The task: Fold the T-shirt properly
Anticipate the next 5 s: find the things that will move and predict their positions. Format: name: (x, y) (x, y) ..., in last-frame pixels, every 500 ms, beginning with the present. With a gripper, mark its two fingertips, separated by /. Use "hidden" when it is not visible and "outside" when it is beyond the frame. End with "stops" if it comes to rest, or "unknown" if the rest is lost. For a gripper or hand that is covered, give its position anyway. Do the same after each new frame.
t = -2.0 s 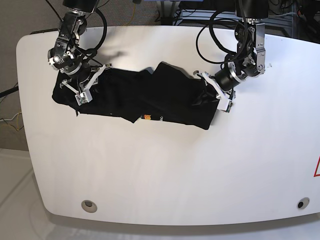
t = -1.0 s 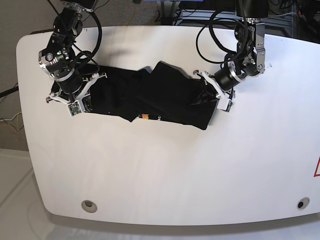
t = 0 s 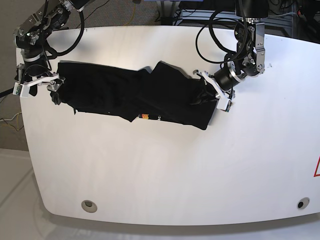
black T-shirt: (139, 94) (139, 94) (139, 94) (139, 94) (140, 95) (144, 96) (147, 97) (139, 99) (131, 102) (140, 104) (150, 105)
robot's right gripper: (58, 103)/(36, 96) (66, 95)/(52, 88) (66, 95)/(52, 86) (63, 96)/(51, 87) (75, 95)/(61, 88) (83, 93)/(75, 90) (77, 94)/(76, 93) (69, 103)/(69, 103) (66, 116)/(65, 116) (87, 125)/(86, 125) (108, 128)/(107, 128)

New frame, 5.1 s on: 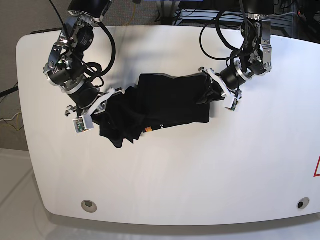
black T-shirt: (153, 106) (169, 105) (185, 104) (177, 103) (174, 103) (174, 102) (173, 102) (172, 104) (174, 104) (177, 104) (171, 104)
robot's left gripper: (198, 103)/(198, 103) (199, 103)/(198, 103) (199, 103)/(198, 103) (208, 115)/(208, 115) (231, 115)/(231, 115) (229, 106)/(229, 106) (226, 97)/(226, 97) (221, 99)/(221, 99) (218, 99)/(218, 99) (207, 101)/(207, 101) (198, 100)/(198, 100)
robot's right gripper: (114, 127)/(112, 128) (140, 126)/(138, 127) (144, 126)/(143, 127) (122, 129)/(121, 129) (119, 129)/(118, 130) (120, 129)/(118, 130) (120, 129)/(119, 129) (121, 129)/(120, 129) (138, 130)/(137, 130) (169, 121)/(168, 122) (183, 116)/(182, 116)

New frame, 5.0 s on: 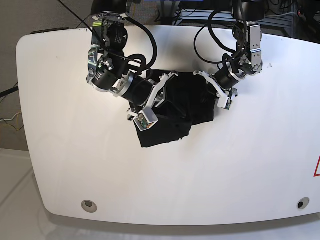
black T-shirt: (171, 104) (171, 104) (171, 103) (172, 103) (174, 103) (174, 102) (176, 103) (178, 104) (180, 105) stops
robot's left gripper: (198, 100)/(198, 100) (197, 99)/(197, 99) (197, 99)/(197, 99) (197, 99)/(197, 99) (194, 99)/(194, 99) (194, 99)/(194, 99) (199, 102)/(188, 97) (207, 106)/(189, 98) (208, 108)/(189, 100) (205, 111)/(185, 102) (208, 112)/(188, 102)
robot's right gripper: (183, 116)/(182, 116) (185, 109)/(184, 109) (186, 107)/(185, 108) (196, 101)/(195, 102) (211, 98)/(210, 99) (209, 99)/(207, 100) (212, 94)/(200, 104) (214, 94)/(201, 105) (213, 96)/(200, 106) (210, 101)/(197, 111) (211, 101)/(198, 112)

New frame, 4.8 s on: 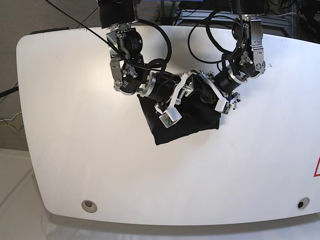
black T-shirt: (179, 106) (183, 106) (184, 106) (181, 105) (183, 106) (186, 108) (186, 108) (186, 108) (186, 108) (184, 108) (181, 107)
robot's left gripper: (206, 112)/(186, 102) (218, 113)/(197, 104) (235, 114)/(213, 106) (242, 110)/(220, 103) (269, 111)/(245, 106) (290, 111)/(267, 108) (279, 114)/(256, 109) (244, 120)/(243, 120) (212, 110)/(212, 110) (190, 101)/(189, 101) (199, 98)/(198, 98)
robot's right gripper: (210, 101)/(197, 112) (213, 101)/(200, 112) (213, 100)/(200, 111) (208, 98)/(195, 108) (211, 101)/(198, 111) (215, 105)/(202, 115) (225, 101)/(212, 113) (218, 120)/(217, 121) (199, 150)/(198, 150) (190, 149)/(190, 149) (182, 135)/(182, 136)

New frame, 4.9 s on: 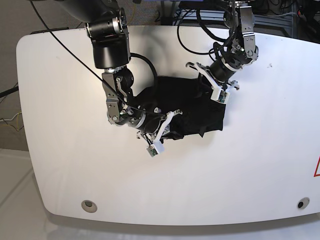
black T-shirt: (182, 107) (179, 106) (173, 103) (167, 101) (154, 99) (139, 95) (136, 92) (140, 97) (151, 110) (155, 114) (157, 115)
robot's left gripper: (196, 98)/(196, 97) (212, 106)/(212, 106) (219, 111)/(218, 111) (217, 111)/(217, 111) (220, 119)/(219, 119) (211, 116)/(210, 116) (206, 115)/(206, 114) (213, 110)/(213, 110) (216, 106)/(215, 106) (214, 103)/(214, 103) (202, 112)/(202, 112)
robot's right gripper: (182, 137)/(182, 137) (178, 131)/(177, 131) (165, 126)/(165, 126) (153, 128)/(153, 128) (134, 124)/(133, 124) (111, 112)/(111, 112) (109, 106)/(109, 106) (113, 113)/(112, 113) (127, 127)/(127, 127) (132, 134)/(132, 134) (130, 156)/(129, 155)

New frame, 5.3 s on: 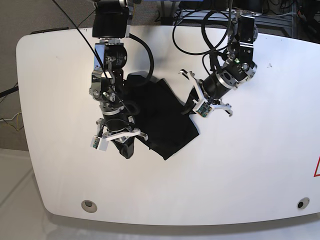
black T-shirt: (157, 115) (156, 115) (155, 115) (155, 112) (154, 108) (155, 104) (157, 104) stops
robot's left gripper: (186, 113)/(186, 113) (157, 105)/(157, 104) (156, 94)/(155, 94) (168, 94)/(167, 94) (188, 106)/(188, 106) (190, 111)/(190, 111) (190, 123)/(189, 123) (195, 116)/(194, 116) (205, 123)/(204, 122) (204, 108)/(203, 108) (209, 100)/(209, 99)
robot's right gripper: (129, 158)/(128, 158) (113, 150)/(113, 150) (114, 146)/(114, 146) (116, 137)/(115, 137) (114, 121)/(113, 121) (119, 112)/(119, 112) (126, 105)/(126, 105) (126, 109)/(126, 109) (113, 130)/(113, 130) (108, 118)/(108, 118) (132, 95)/(132, 95)

